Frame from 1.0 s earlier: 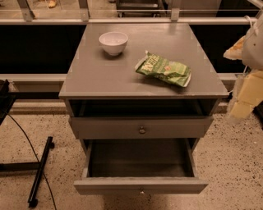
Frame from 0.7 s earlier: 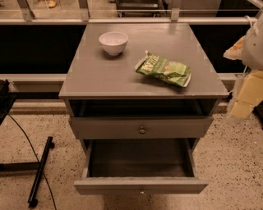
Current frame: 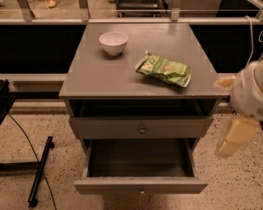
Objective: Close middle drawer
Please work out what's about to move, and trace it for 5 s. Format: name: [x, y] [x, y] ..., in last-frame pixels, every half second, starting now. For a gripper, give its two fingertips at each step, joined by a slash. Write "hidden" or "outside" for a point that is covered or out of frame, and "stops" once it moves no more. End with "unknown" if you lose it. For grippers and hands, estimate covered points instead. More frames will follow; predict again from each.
robot gripper: [215, 84]/[220, 154] [208, 97]/[212, 168] [198, 102]/[203, 171] [195, 124]/[198, 191] [192, 137]/[195, 201] [187, 148]/[190, 205] [182, 167]/[183, 206] [178, 184]/[177, 204] [175, 193]/[175, 198] [167, 197]/[167, 200] [161, 201]/[161, 204]

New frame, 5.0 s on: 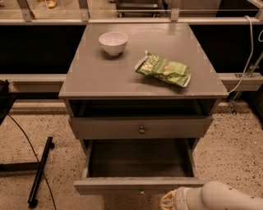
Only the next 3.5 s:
gray middle drawer: [141, 166] [141, 166] [141, 166] [141, 162] [141, 157] [140, 152] [140, 146] [140, 145]
robot gripper: [161, 201]/[161, 204] [160, 199]/[160, 202] [159, 196]/[159, 200] [159, 189]/[159, 192] [156, 179]/[156, 182] [152, 170]/[152, 172] [148, 162]/[148, 164] [148, 160]/[148, 162]

